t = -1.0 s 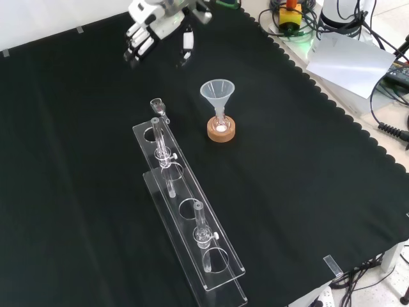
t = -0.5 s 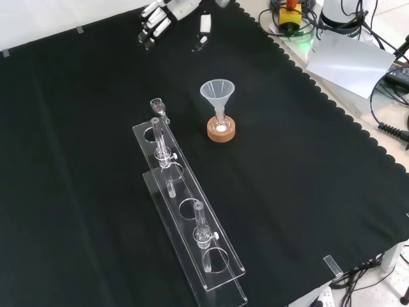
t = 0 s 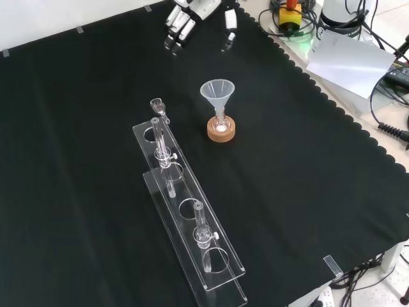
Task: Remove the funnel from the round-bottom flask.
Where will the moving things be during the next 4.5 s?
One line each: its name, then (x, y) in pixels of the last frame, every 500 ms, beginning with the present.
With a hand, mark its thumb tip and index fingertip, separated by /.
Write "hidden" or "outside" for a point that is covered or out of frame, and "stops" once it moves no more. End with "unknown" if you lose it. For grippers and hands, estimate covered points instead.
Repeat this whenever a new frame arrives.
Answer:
translucent plastic funnel: (218, 96) (218, 96) (218, 96) (218, 96) (218, 96) (218, 96) (218, 96) (218, 93) (218, 81) (215, 68)
white five-fingered robot hand: (224, 51)/(175, 54) (236, 61)/(186, 68) (241, 70)/(190, 79) (242, 78)/(191, 87) (242, 86)/(192, 95) (240, 90)/(192, 101) (237, 94)/(193, 106) (236, 92)/(195, 103) (236, 80)/(193, 89) (234, 70)/(190, 77)

